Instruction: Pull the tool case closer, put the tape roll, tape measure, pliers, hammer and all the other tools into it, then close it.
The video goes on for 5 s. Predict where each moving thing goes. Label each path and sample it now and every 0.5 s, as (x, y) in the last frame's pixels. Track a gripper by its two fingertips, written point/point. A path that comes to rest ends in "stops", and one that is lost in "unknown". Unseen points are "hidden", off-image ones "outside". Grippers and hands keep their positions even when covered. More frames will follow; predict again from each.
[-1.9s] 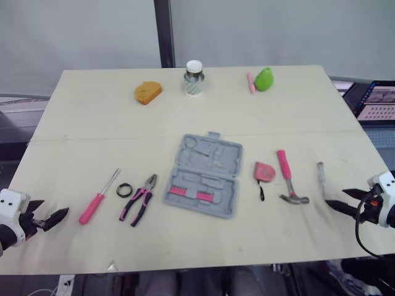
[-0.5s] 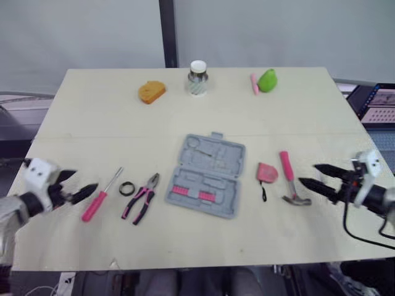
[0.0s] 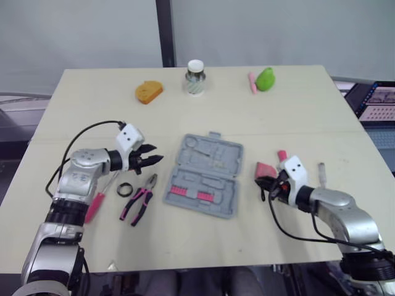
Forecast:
grey tool case: (204, 175) (204, 175) (205, 176) (205, 185) (201, 204) (201, 217) (200, 231) (200, 233) stops
left gripper: (164, 156)/(157, 147) (173, 162)/(169, 159) (181, 166)/(177, 164) (179, 176)/(176, 174) (172, 199)/(169, 196) (170, 212)/(166, 210) (167, 226)/(164, 224) (168, 228)/(164, 226) (168, 230)/(164, 228) (168, 231)/(164, 229) (166, 232)/(162, 230)
right gripper: (254, 180)/(259, 177) (244, 177)/(249, 175) (239, 181)/(244, 178) (234, 185)/(239, 184) (231, 199)/(236, 196) (230, 210)/(236, 207) (230, 220)/(235, 217) (231, 224)/(237, 221) (232, 227)/(237, 224) (232, 228)/(237, 224) (236, 228)/(240, 224)

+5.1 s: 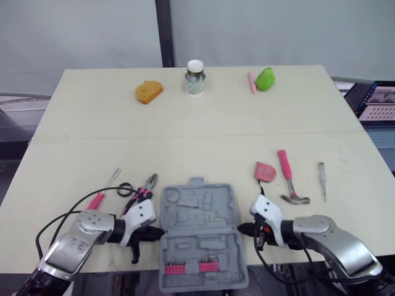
left gripper: (165, 232)/(162, 230) (154, 228)/(150, 224) (82, 196)/(59, 190) (53, 194)/(23, 194) (105, 199)/(88, 181) (121, 198)/(113, 182) (126, 197)/(122, 186) (126, 198)/(122, 188) stops
right gripper: (236, 228)/(241, 224) (247, 220)/(252, 217) (331, 183)/(352, 176) (360, 181)/(386, 181) (277, 183)/(287, 162) (234, 192)/(239, 163) (214, 199)/(218, 168) (214, 203)/(218, 171) (213, 207)/(218, 175) stops

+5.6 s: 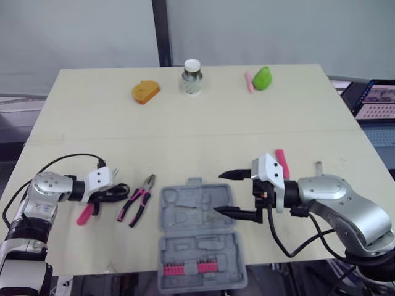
black tape roll: (122, 190) (121, 189) (121, 189) (141, 184) (164, 178) (174, 187) (175, 194) stops
left gripper: (128, 197)/(125, 189) (127, 196)/(124, 189) (127, 195)/(125, 189) (146, 190)/(143, 184) (169, 184)/(167, 179) (179, 193)/(176, 188) (179, 200)/(177, 195) (179, 201)/(176, 197) (180, 199)/(177, 195) (181, 201)/(178, 196) (180, 204)/(179, 194)
right gripper: (213, 208)/(218, 176) (213, 209)/(218, 177) (213, 209)/(218, 177) (230, 206)/(235, 172) (251, 201)/(256, 165) (250, 200)/(257, 165) (244, 201)/(252, 166) (244, 202)/(252, 167) (244, 203)/(251, 169) stops

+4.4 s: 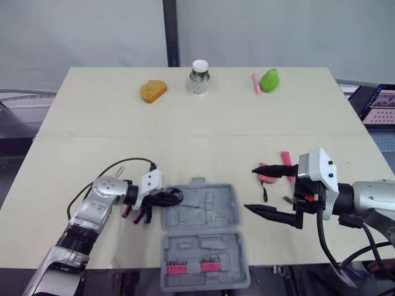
left gripper: (181, 201)/(178, 197) (180, 203)/(178, 195) (179, 204)/(179, 192) (181, 201)/(180, 190) (182, 198)/(181, 187) (182, 198)/(181, 188) (181, 199)/(180, 190) (180, 201)/(180, 191) (137, 187)/(127, 181) (73, 187)/(51, 184) (64, 193)/(35, 191)
right gripper: (244, 205)/(251, 171) (243, 204)/(251, 170) (242, 204)/(250, 170) (241, 203)/(249, 168) (240, 202)/(248, 167) (240, 201)/(248, 166) (240, 201)/(248, 166) (240, 200)/(249, 166) (287, 189)/(303, 169) (341, 181)/(366, 176) (336, 178)/(360, 172)

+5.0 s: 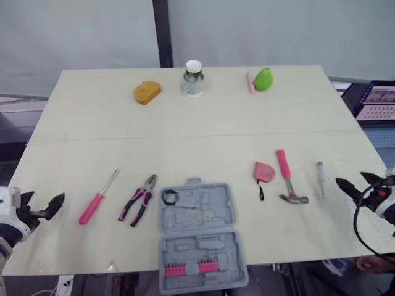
pink tape measure: (264, 172) (267, 173) (267, 173) (266, 174) (265, 183) (265, 202) (266, 218) (266, 224) stops
left gripper: (64, 193)/(35, 191) (176, 191)/(164, 165) (199, 205)/(195, 174) (204, 206)/(199, 175) (199, 215)/(196, 184) (190, 231)/(191, 199) (190, 238)/(193, 205) (191, 236)/(194, 200) (190, 247)/(193, 210) (192, 244)/(192, 207) (192, 243)/(193, 207)
right gripper: (336, 178)/(360, 172) (256, 188)/(277, 181) (248, 191)/(269, 186) (249, 189)/(262, 184) (258, 199)/(264, 196) (265, 224)/(271, 222) (261, 244)/(270, 239) (276, 234)/(283, 207) (270, 235)/(267, 207) (267, 240)/(262, 212) (267, 238)/(263, 212)

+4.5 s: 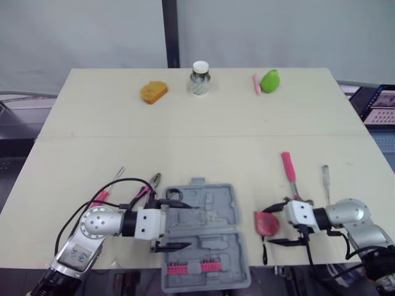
pink tape measure: (267, 224) (267, 224) (268, 224) (265, 202) (244, 194) (230, 192) (225, 192) (221, 194) (219, 196) stops
left gripper: (192, 244)/(192, 207) (192, 243)/(193, 207) (192, 243)/(193, 207) (187, 231)/(180, 199) (191, 227)/(178, 198) (195, 225)/(181, 197) (196, 225)/(183, 196) (195, 224)/(182, 195) (193, 224)/(180, 195) (192, 222)/(179, 193) (190, 219)/(178, 190)
right gripper: (267, 240)/(262, 212) (267, 238)/(263, 212) (266, 235)/(263, 212) (265, 214)/(261, 189) (245, 204)/(241, 183) (232, 201)/(229, 182) (226, 201)/(223, 182) (222, 203)/(219, 184) (220, 206)/(217, 186) (218, 204)/(215, 183) (213, 197)/(212, 179)

